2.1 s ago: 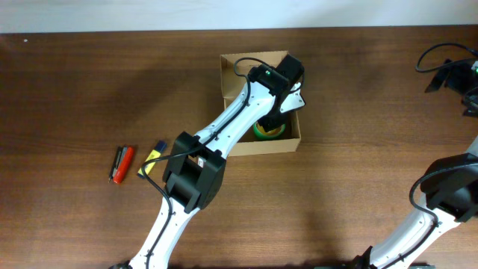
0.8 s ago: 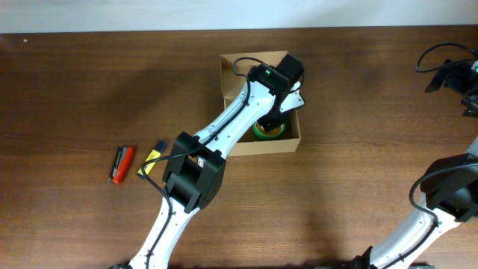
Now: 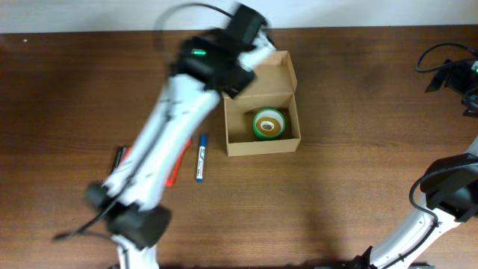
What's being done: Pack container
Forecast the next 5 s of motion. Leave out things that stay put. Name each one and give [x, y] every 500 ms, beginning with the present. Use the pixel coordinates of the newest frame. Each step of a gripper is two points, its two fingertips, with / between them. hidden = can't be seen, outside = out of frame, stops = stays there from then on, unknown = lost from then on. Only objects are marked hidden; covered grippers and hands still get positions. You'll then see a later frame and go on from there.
robot's left gripper: [224, 67]/[225, 67] [138, 111]/[143, 113] [111, 145]/[124, 145] [121, 161]/[135, 162] [110, 160]/[128, 162] [112, 149]/[126, 150] [116, 162]/[133, 164] [109, 162]/[128, 163] [109, 162]/[127, 163] [113, 164]/[132, 165] [118, 165]/[128, 166]

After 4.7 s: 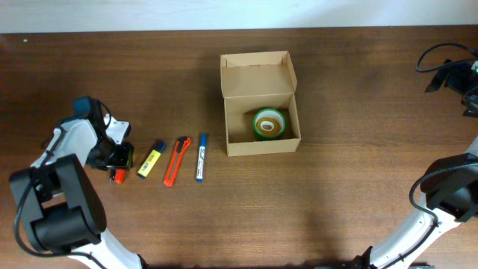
red and black stapler: [121, 164] [120, 164] [137, 142] [179, 111] [222, 80] [254, 107] [260, 124] [258, 131] [257, 134] stops
robot's left gripper: [115, 166]/[133, 167] [121, 164]/[125, 164] [139, 138]/[143, 138] [157, 65]/[163, 68] [226, 75]/[229, 81] [260, 106]/[261, 112] [264, 121]/[264, 126] [261, 130]/[261, 134] [261, 132]/[261, 137] [261, 136]/[261, 141] [261, 136]/[262, 143]

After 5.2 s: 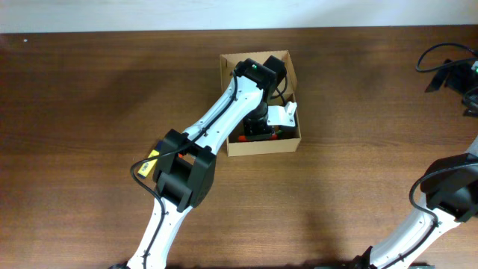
yellow highlighter: [152, 159] [152, 159] [152, 159] hidden hidden hidden [152, 159] [152, 159] [152, 159] [149, 142] [158, 121]
robot's left gripper: [261, 133]/[262, 143] [259, 128]/[262, 146] [260, 137]/[260, 137] [253, 110]/[253, 110] [205, 75]/[209, 78] [138, 127]/[156, 136] [131, 148]/[154, 159] [140, 157]/[160, 166] [143, 159]/[161, 169] [149, 161]/[151, 162] [147, 110]/[150, 112]

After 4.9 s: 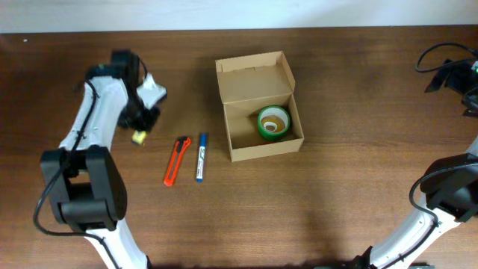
yellow highlighter: [146, 124] [209, 108] [262, 101] [272, 122] [265, 118] [260, 125] [258, 132] [257, 141] [258, 140] hidden [252, 135]
robot's left gripper: [146, 124]/[148, 125] [184, 77]/[187, 80] [266, 116]/[266, 120] [271, 121]/[271, 124] [256, 118]/[257, 122] [258, 124]/[259, 127] [254, 133]/[255, 136] [255, 143]/[256, 146] [256, 140]/[259, 147] [257, 142]/[258, 145] [253, 136]/[253, 136]

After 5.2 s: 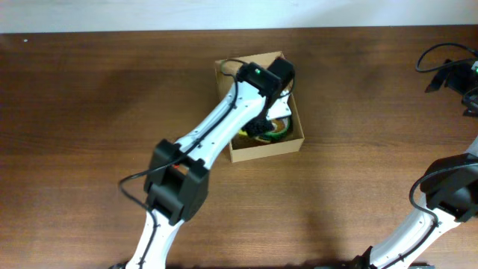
orange utility knife: [176, 161] [176, 161] [176, 161] [176, 161] [178, 162] [179, 152] [180, 126] [180, 99] [232, 95] [269, 112] [267, 126]
robot's left gripper: [248, 125]/[248, 125] [190, 80]/[190, 80] [140, 143]/[155, 148] [165, 157]/[182, 164] [171, 160]/[187, 166] [179, 160]/[180, 160] [177, 152]/[179, 153] [174, 100]/[176, 101] [235, 84]/[237, 87] [274, 108]/[275, 111] [268, 118]/[270, 120]

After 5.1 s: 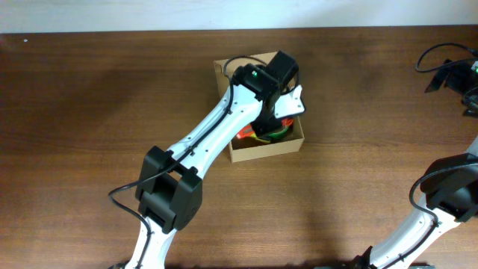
orange utility knife: [265, 128] [258, 141] [258, 141] [255, 141] stops
robot's left gripper: [265, 123]/[266, 126] [259, 137]/[261, 140] [259, 136]/[262, 142] [258, 135]/[262, 143] [254, 126]/[254, 126] [190, 80]/[190, 80] [154, 120]/[171, 122] [189, 146]/[206, 153] [189, 146]/[208, 151] [190, 154]/[208, 157] [195, 157]/[204, 157]

